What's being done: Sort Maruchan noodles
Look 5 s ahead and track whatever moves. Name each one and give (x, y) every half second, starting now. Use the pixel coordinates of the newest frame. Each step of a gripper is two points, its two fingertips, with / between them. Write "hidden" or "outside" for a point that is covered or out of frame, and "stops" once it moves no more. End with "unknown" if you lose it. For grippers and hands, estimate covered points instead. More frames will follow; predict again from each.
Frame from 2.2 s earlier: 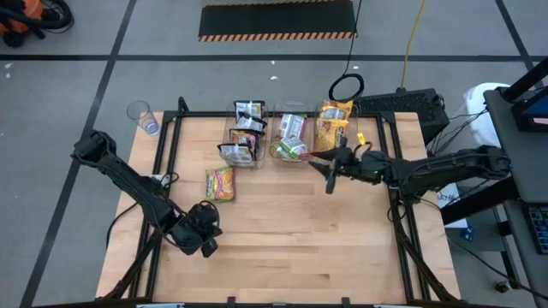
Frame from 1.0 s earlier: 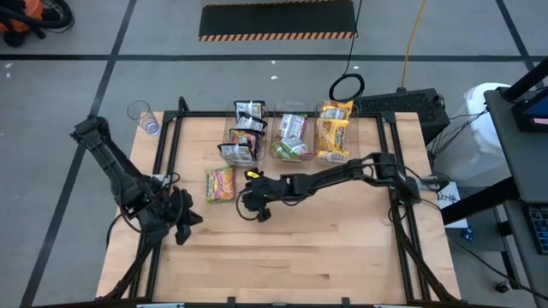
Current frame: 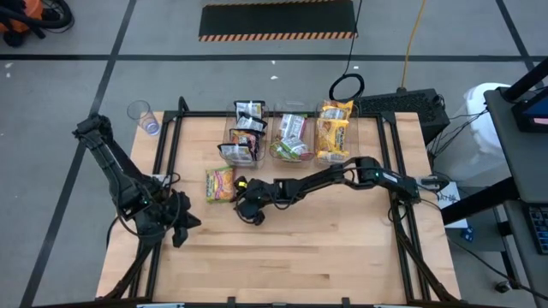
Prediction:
green and pink noodle packet: (220, 184) (220, 183) (221, 183) (222, 182) (222, 183) (222, 191) (231, 183) (247, 155) (268, 121) (281, 107) (278, 125)
robot's right gripper: (233, 208)/(230, 201) (233, 198)/(230, 192) (236, 198)/(233, 191) (235, 193)/(235, 192) (234, 195)/(234, 195) (229, 194)/(229, 194) (233, 177)/(233, 177) (251, 145)/(251, 145) (276, 104)/(276, 104) (290, 94)/(290, 94) (286, 115)/(286, 115)

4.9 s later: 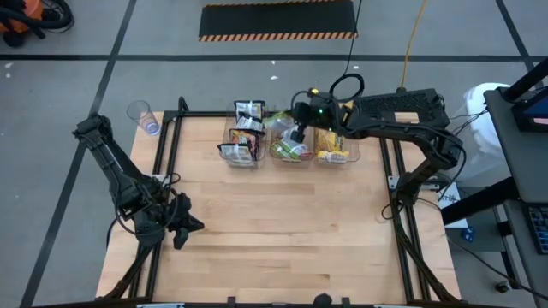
green and pink noodle packet: (278, 122) (279, 136) (279, 141) stops
robot's right gripper: (286, 110)/(286, 110) (288, 131)/(288, 131) (286, 134)/(286, 134) (286, 136)/(288, 132) (299, 126)/(302, 118) (348, 156)/(349, 148) (360, 160)/(361, 152) stops

